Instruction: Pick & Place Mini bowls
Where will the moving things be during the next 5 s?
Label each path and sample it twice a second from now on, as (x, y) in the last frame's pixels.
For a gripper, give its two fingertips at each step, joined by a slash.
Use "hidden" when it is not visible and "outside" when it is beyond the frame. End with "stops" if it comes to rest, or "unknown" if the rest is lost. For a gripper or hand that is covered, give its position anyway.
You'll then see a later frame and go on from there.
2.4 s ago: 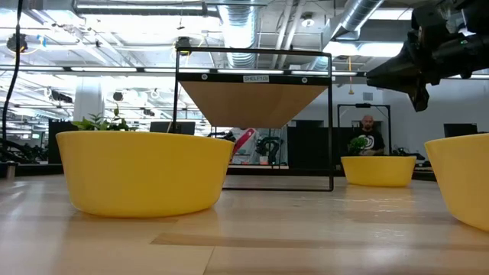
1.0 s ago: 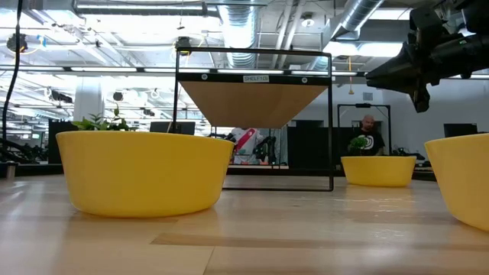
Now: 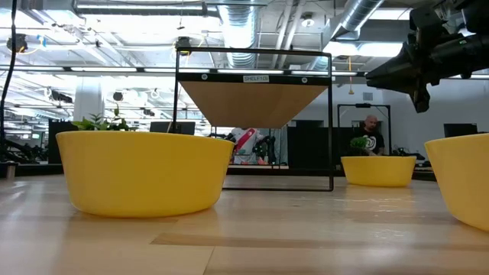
small red bowl: hidden hidden hidden (2, 152) (54, 114) (110, 75) (183, 37) (231, 23) (242, 25) (248, 44) (249, 58)
robot's left gripper: outside outside outside outside outside (96, 61)/(96, 61) (178, 35)/(178, 35) (226, 28)/(226, 28) (233, 24)/(233, 24) (241, 51)/(241, 51) (238, 63)/(238, 63)

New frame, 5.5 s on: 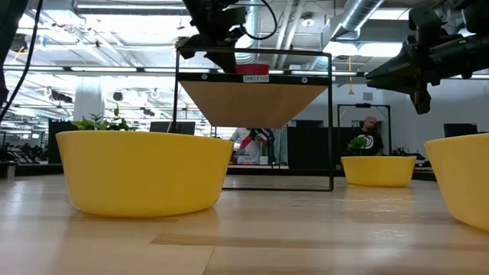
robot's left gripper: (235, 75)/(234, 75) (233, 75)/(233, 75) (235, 82)/(235, 82) (235, 82)/(234, 83) (241, 79)/(237, 80) (238, 63)/(235, 65) (244, 70)/(241, 72) (243, 60)/(240, 62) (239, 74)/(236, 76) (238, 59)/(237, 61) (238, 72)/(237, 73)

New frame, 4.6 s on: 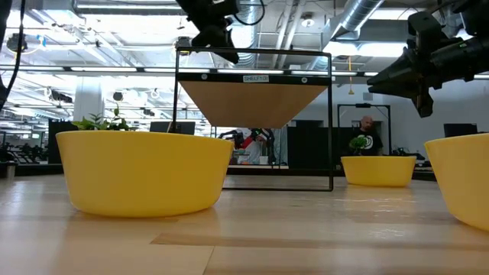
robot's left gripper: (238, 61)/(237, 63) (238, 73)/(237, 73) (237, 79)/(236, 80) (236, 81)/(236, 81) (231, 89)/(230, 90) (240, 66)/(240, 67) (250, 73)/(250, 75) (235, 38)/(235, 39) (160, 22)/(160, 21) (98, 89)/(98, 87) (107, 119)/(107, 118)
robot's right gripper: (367, 85)/(368, 90) (367, 85)/(368, 90) (368, 86)/(368, 91) (367, 85)/(368, 91) (367, 85)/(368, 91) (367, 85)/(368, 90) (367, 82)/(368, 87) (366, 76)/(366, 82) (364, 64)/(364, 70) (371, 87)/(372, 93) (386, 73)/(388, 78)

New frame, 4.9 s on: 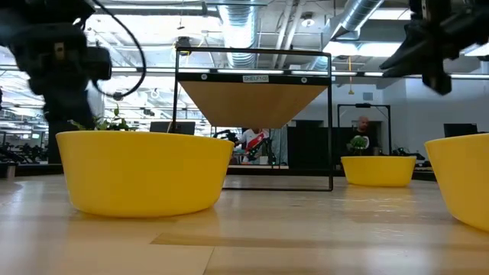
yellow bowl: (378, 170) (378, 170) (378, 170) (378, 170) (379, 170) (377, 167) (371, 149) (364, 92) (336, 53) (282, 41) (254, 53)
robot's left gripper: (92, 127)/(92, 127) (127, 107)/(127, 107) (129, 105)/(129, 105) (129, 103)/(129, 103) (130, 103)/(130, 102) (131, 102)/(130, 101) (131, 101)/(131, 100) (135, 96)/(135, 95) (148, 76)/(148, 75) (150, 72)/(150, 71) (154, 42)/(153, 41)
robot's right gripper: (380, 71)/(381, 77) (406, 101)/(411, 103) (407, 128)/(418, 131) (397, 153)/(412, 157) (400, 167)/(412, 171) (402, 171)/(405, 172) (387, 155)/(387, 155) (379, 91)/(379, 91) (359, 69)/(359, 69) (301, 64)/(301, 64) (273, 71)/(273, 71)

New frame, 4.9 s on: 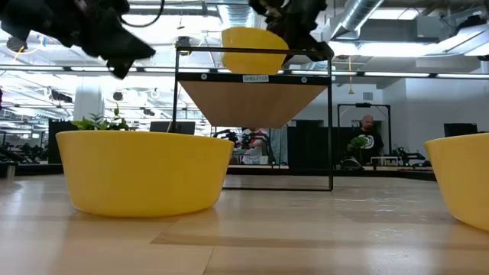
yellow bowl: (254, 52) (251, 59) (249, 69) stops
robot's left gripper: (154, 54)/(154, 53) (151, 44)/(150, 44) (149, 52)/(148, 51) (149, 51)/(149, 51) (150, 50)/(149, 49) (153, 38)/(153, 38) outside outside outside outside outside
robot's right gripper: (275, 68)/(275, 68) (272, 76)/(272, 76) (269, 77)/(271, 78) (268, 74)/(274, 78) (303, 26)/(306, 29) (322, 20)/(324, 24) (334, 36)/(335, 42) (343, 24)/(344, 30) (366, 30)/(365, 37) (404, 6)/(400, 14) (396, 42)/(393, 49)

